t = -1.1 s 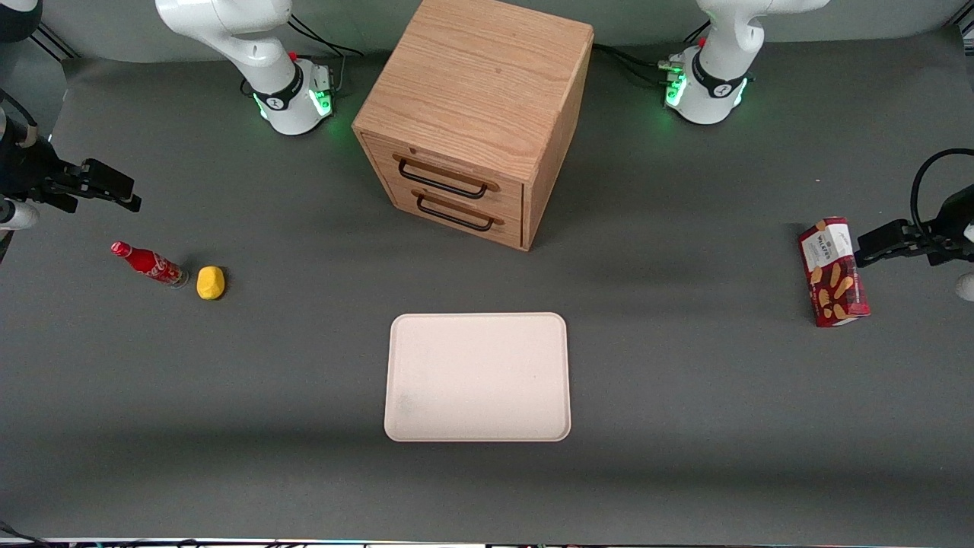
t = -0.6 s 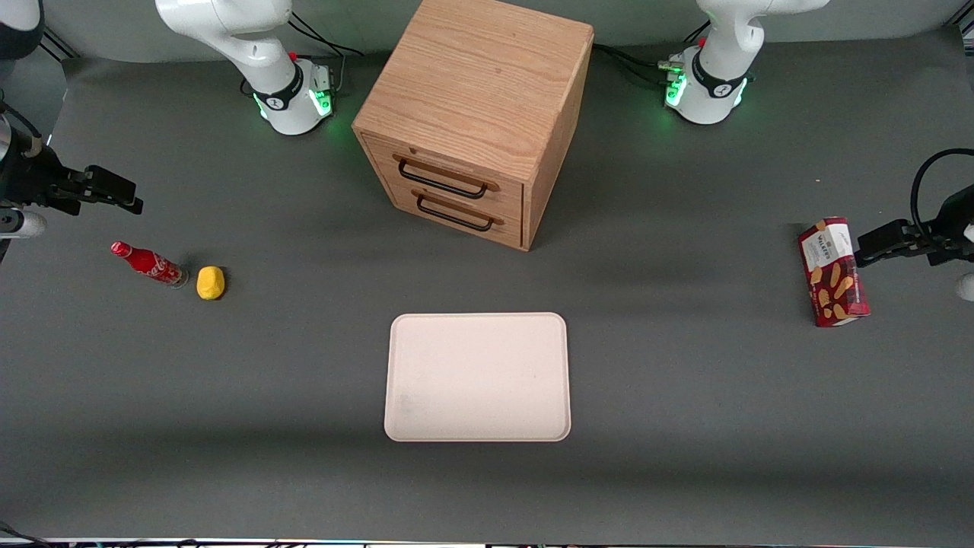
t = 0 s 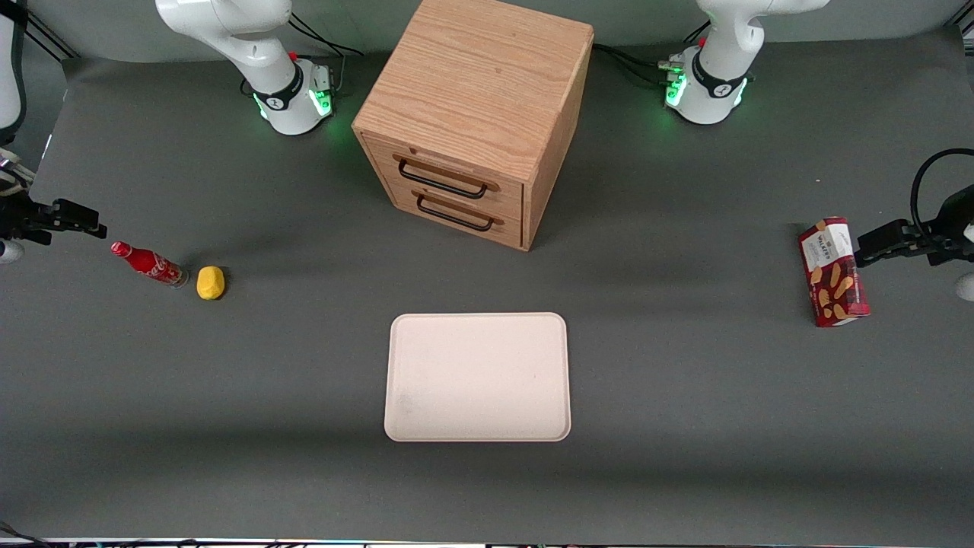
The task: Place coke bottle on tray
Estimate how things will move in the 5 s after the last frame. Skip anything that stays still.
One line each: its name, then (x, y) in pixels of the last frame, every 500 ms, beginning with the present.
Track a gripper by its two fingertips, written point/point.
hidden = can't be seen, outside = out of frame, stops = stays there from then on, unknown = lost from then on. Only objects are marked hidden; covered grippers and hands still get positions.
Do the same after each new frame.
red coke bottle: (152, 265) (152, 265) (152, 265) (152, 265) (152, 265) (152, 265) (152, 265) (152, 265) (158, 268) (119, 268) (168, 278)
gripper: (53, 241)/(104, 235) (81, 246)/(125, 238) (100, 253)/(143, 244) (99, 253)/(141, 244) (101, 254)/(142, 245) (105, 256)/(143, 248) (114, 259)/(147, 252) (125, 259)/(140, 256) (128, 261)/(142, 257) (82, 263)/(99, 257) (84, 263)/(104, 256)

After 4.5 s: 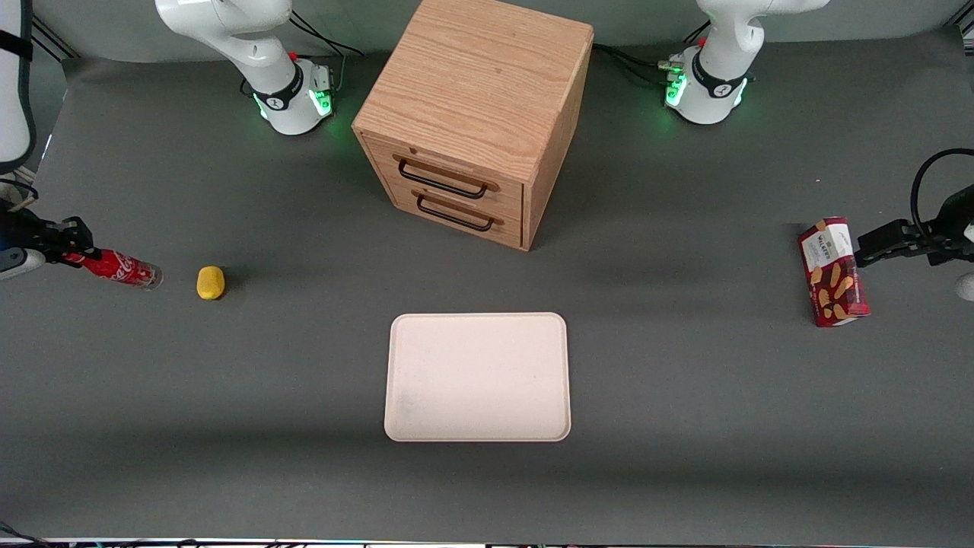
red coke bottle: (119, 268) (167, 278) (216, 287) (302, 331) (375, 377) (396, 393) (404, 394) stops
gripper: (82, 263)/(99, 257) (84, 263)/(104, 256) (148, 274)/(170, 268) (279, 328)/(300, 324) (351, 374)/(369, 371) (378, 390)/(395, 386) (383, 390)/(399, 387) (374, 398)/(413, 389) (370, 399)/(416, 389) (351, 392)/(400, 382) (268, 332)/(324, 328)

